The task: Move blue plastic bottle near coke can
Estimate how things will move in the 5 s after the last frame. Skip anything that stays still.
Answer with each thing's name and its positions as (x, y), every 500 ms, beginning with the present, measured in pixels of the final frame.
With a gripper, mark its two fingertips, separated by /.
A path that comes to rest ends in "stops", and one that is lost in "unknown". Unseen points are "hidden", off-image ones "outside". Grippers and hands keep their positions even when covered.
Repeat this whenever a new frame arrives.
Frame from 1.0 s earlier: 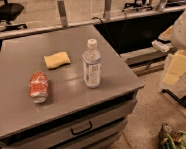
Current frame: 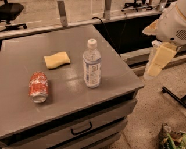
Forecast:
clear plastic bottle with blue label: (92, 65) (92, 65) (92, 65) (92, 66) (90, 67) (87, 67) (85, 67) (80, 65) (70, 61) (57, 63) (52, 65)
robot gripper: (143, 32)/(146, 77) (124, 32)/(127, 73) (108, 38)/(114, 77) (93, 45)/(101, 80) (78, 51)/(85, 78) (74, 53)/(79, 75) (73, 55)/(78, 72) (69, 53)/(74, 71) (58, 49)/(63, 65) (44, 52)/(50, 68) (38, 54)/(44, 69)

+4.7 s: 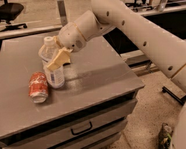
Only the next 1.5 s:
clear plastic bottle with blue label: (53, 64) (51, 65) (50, 66) (49, 66)
robot gripper: (39, 53)/(45, 68) (37, 54)/(44, 70) (35, 54)/(42, 71) (34, 54)/(41, 72)

